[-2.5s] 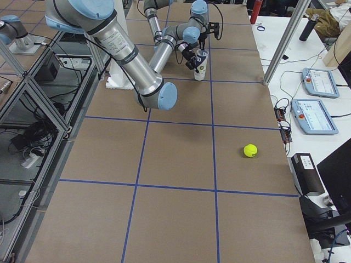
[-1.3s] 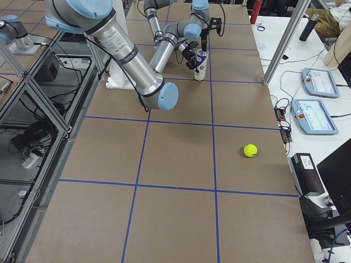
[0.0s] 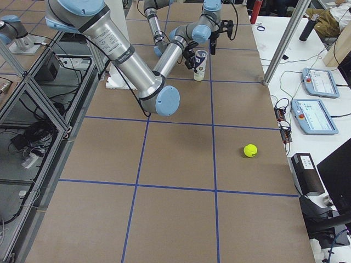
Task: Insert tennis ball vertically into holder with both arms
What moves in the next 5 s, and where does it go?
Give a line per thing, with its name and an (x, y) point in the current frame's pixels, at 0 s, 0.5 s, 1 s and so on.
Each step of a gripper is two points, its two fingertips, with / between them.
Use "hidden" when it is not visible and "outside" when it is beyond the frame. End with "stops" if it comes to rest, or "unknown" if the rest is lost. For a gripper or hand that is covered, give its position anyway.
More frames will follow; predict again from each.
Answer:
yellow tennis ball: (250, 150) (250, 150) (250, 150) (250, 150) (250, 150) (250, 151) (251, 151) (254, 139) (261, 114) (258, 86) (245, 66)
robot's right gripper: (214, 42)/(213, 54) (235, 73)/(237, 86) (249, 106)/(254, 118) (253, 126)/(258, 138) (249, 138)/(256, 150) (246, 144)/(253, 155) (247, 146)/(253, 156) (254, 142)/(258, 149) (264, 112)/(268, 120) (254, 75)/(255, 84) (238, 51)/(237, 60)

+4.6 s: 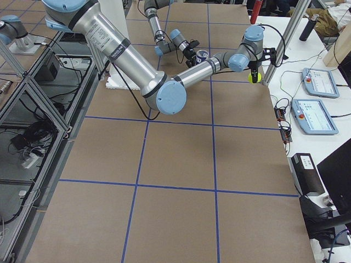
yellow tennis ball: (254, 77) (241, 61) (228, 45) (220, 42) (207, 43) (203, 45) (202, 47) hidden hidden hidden hidden
robot's left gripper: (205, 67)/(197, 72) (204, 68)/(196, 73) (204, 68)/(196, 73) (203, 68)/(196, 73) (203, 68)/(195, 73) (203, 69)/(195, 74) (203, 69)/(195, 74) (203, 69)/(195, 74) (202, 68)/(195, 73) (201, 64)/(193, 69) (194, 57)/(185, 61)
robot's right gripper: (250, 67)/(250, 76) (234, 46)/(233, 55) (227, 40)/(226, 50) (217, 38)/(216, 47) (206, 39)/(205, 47) (203, 42)/(201, 50) (203, 44)/(201, 52) (203, 41)/(201, 52) (203, 40)/(201, 51) (203, 41)/(201, 52) (207, 39)/(205, 51)

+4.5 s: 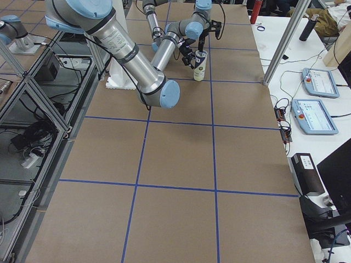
robot's left gripper: (201, 64)/(193, 69) (194, 57)/(185, 61) (198, 49)/(190, 53) (211, 37)/(206, 41) (221, 24)/(217, 30) (220, 15)/(218, 20) (217, 9)/(216, 14) (209, 1)/(208, 6) outside/(201, 3) stops
robot's right gripper: (203, 41)/(201, 52) (207, 39)/(205, 51) (213, 38)/(210, 52) (214, 50)/(211, 65) (218, 93)/(221, 108) (213, 137)/(219, 153) (200, 165)/(205, 183) (195, 172)/(199, 192) (195, 171)/(198, 191) (197, 169)/(199, 189) (198, 168)/(200, 188)

